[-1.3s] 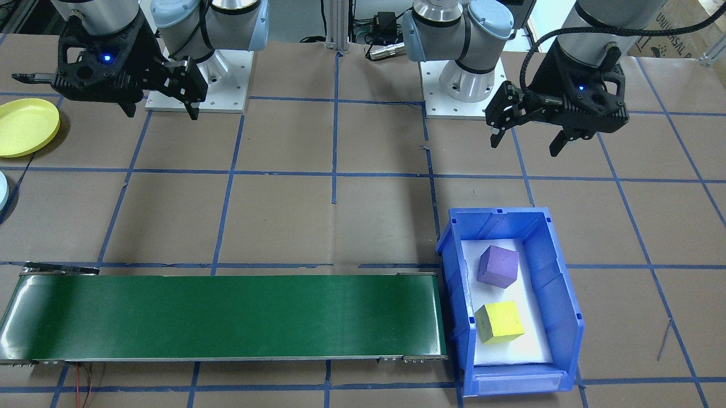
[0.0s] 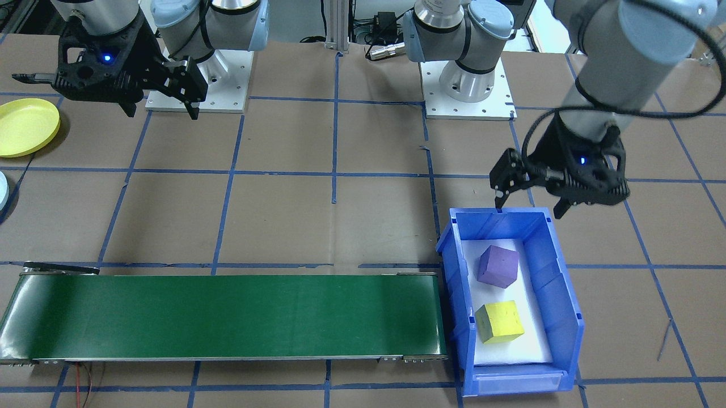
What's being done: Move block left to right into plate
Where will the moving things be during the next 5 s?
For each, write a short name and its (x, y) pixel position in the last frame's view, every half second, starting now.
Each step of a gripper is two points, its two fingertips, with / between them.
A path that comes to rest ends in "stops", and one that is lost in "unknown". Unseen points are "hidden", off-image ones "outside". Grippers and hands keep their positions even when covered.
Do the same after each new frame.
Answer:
purple block: (498, 266) (498, 266) (498, 266) (498, 266) (502, 259) (507, 252) (489, 253) (441, 268) (418, 280) (404, 291) (390, 301)
right gripper: (498, 209)/(557, 218) (491, 226)/(544, 237) (484, 244)/(531, 256) (477, 262)/(518, 275) (484, 259)/(522, 270) (493, 254)/(528, 263) (478, 256)/(510, 264) (431, 267)/(460, 277) (426, 271)/(461, 282) (436, 273)/(481, 286) (446, 275)/(500, 289)

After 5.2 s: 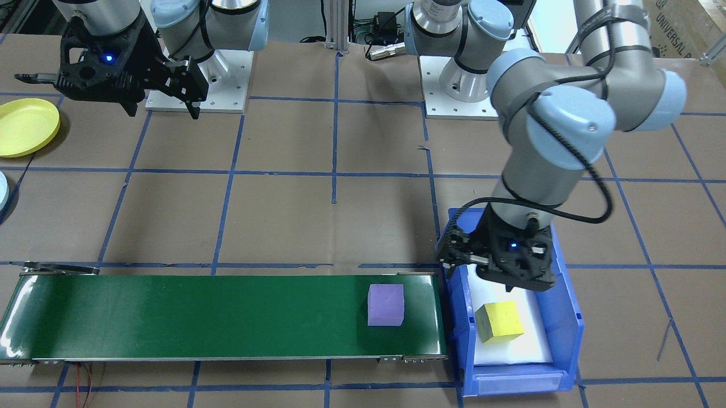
purple block: (386, 305) (367, 305) (348, 306) (329, 306) (308, 306) (287, 306) (265, 306) (244, 306) (223, 306) (204, 306) (185, 306)
yellow block: (499, 322) (499, 322) (499, 322) (499, 322) (477, 321) (454, 320) (430, 319) (411, 319) (392, 320) (374, 320) (355, 320)
left gripper: (195, 118)/(132, 116) (161, 140)/(97, 140) (127, 163)/(63, 164) (93, 185)/(29, 188) (95, 222)/(37, 226) (100, 260)/(50, 265) (105, 297)/(62, 305) (109, 303)/(69, 311) (113, 303)/(74, 312) stops
right gripper: (449, 275)/(507, 290) (460, 292)/(511, 305) (470, 308)/(515, 320) (480, 324)/(519, 334) (460, 323)/(498, 332) (438, 321)/(474, 328) (415, 319)/(450, 324) (406, 301)/(452, 304) (413, 270)/(469, 271) (484, 191)/(542, 186) (520, 149)/(578, 141)

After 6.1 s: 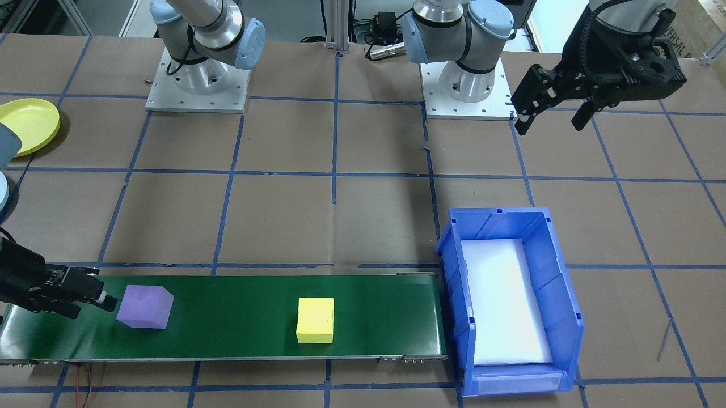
purple block: (145, 306) (126, 306) (109, 306) (93, 306) (79, 307) (57, 303) (17, 290) hidden hidden hidden hidden
yellow block: (315, 320) (296, 320) (276, 320) (256, 321) (237, 321) (218, 321) (202, 321) (186, 321) (171, 321) (150, 321) (126, 321)
left gripper: (115, 306)/(78, 315) (117, 306)/(79, 315) (115, 306)/(76, 315) (114, 306)/(73, 314) (100, 309)/(58, 313) (76, 308)/(35, 308) (29, 295)/(0, 295) outside outside outside outside
right gripper: (521, 134)/(576, 128) (522, 146)/(578, 141) (521, 150)/(577, 145) (520, 153)/(575, 147) (518, 164)/(573, 158) (517, 173)/(571, 167) (519, 173)/(574, 168) (519, 173)/(574, 168) (520, 173)/(575, 168) (521, 176)/(576, 170) (522, 179)/(577, 174)

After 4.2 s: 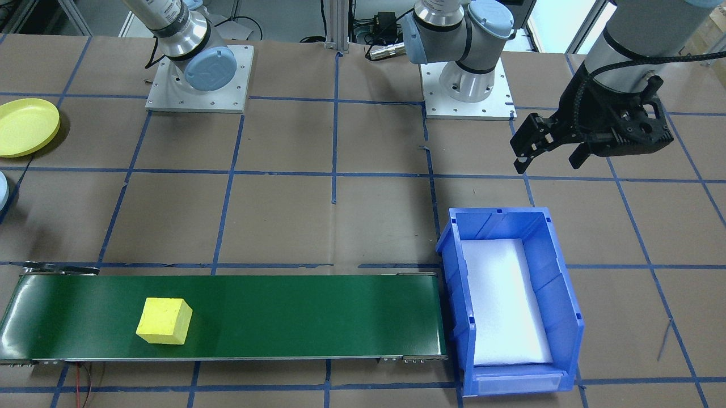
yellow block: (165, 321) (141, 321) (118, 321) (98, 321) (81, 321) (65, 321) (38, 305) (19, 258) (12, 192) (4, 125) (20, 119)
left gripper: outside outside outside (25, 278)/(6, 280) (51, 298)/(19, 298) (76, 319)/(32, 315) (60, 308)/(14, 305) (39, 259)/(0, 257) (27, 192)/(0, 191) (15, 126)/(0, 125) (10, 114)/(0, 114)
right gripper: (521, 173)/(575, 168) (522, 177)/(576, 171) (522, 181)/(578, 175) (524, 183)/(580, 178) (526, 185)/(582, 179) (528, 186)/(584, 181) (527, 193)/(583, 188) (539, 190)/(593, 183) (561, 178)/(612, 168) (583, 166)/(631, 153) (592, 165)/(638, 150)

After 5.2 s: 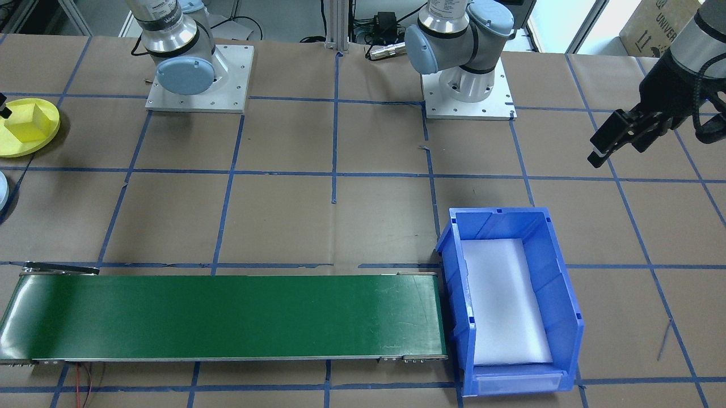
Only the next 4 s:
left gripper: (9, 116)/(0, 116) (60, 120)/(32, 118) (111, 125)/(63, 120) (153, 129)/(90, 122) (161, 133)/(97, 127) (170, 138)/(104, 132) (177, 141)/(111, 136) (180, 139)/(114, 134) (183, 137)/(118, 132)
right gripper: (593, 165)/(640, 151) (590, 170)/(637, 156) (588, 174)/(634, 160) (583, 175)/(630, 162) (569, 163)/(619, 152) (556, 150)/(608, 142) (544, 140)/(598, 134) (541, 141)/(595, 135) (538, 143)/(591, 137)

